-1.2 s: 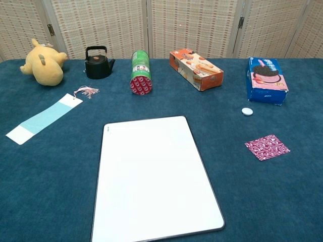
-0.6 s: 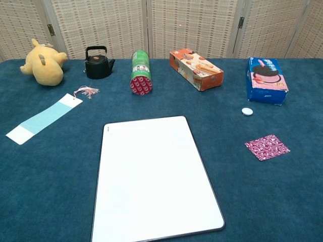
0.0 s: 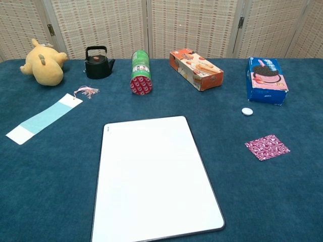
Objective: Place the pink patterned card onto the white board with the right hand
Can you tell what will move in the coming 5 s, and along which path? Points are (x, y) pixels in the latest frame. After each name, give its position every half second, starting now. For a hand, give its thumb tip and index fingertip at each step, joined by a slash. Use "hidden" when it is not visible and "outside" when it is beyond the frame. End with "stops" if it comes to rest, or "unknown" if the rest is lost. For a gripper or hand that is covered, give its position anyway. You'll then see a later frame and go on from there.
pink patterned card: (267, 147) (267, 147) (267, 147) (267, 147) (269, 148) (271, 149) (260, 138) (214, 140) (174, 149) (174, 159) (174, 159)
right robot hand: outside (299, 135)/(273, 104) (284, 152)/(258, 126) (282, 158)/(257, 133) (281, 159)/(259, 137) (282, 157)/(263, 138) (272, 146)/(251, 126) (227, 146)/(203, 127) (192, 147)/(165, 125) (224, 124)/(193, 92) (261, 109)/(243, 91)

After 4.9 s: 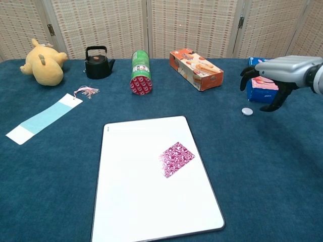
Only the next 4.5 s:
white round magnet: (247, 111) (247, 111) (247, 111) (247, 112) (248, 113) (248, 113) (236, 111) (203, 134) (180, 153) (173, 158)
right robot hand: (261, 109)/(242, 90) (258, 111)/(244, 98) (254, 116)/(242, 105) (254, 118)/(245, 108) (252, 117)/(244, 109) (251, 117)/(244, 110) (241, 116)/(232, 107) (211, 139)/(198, 130) (187, 158)/(174, 149) (187, 156)/(154, 135)

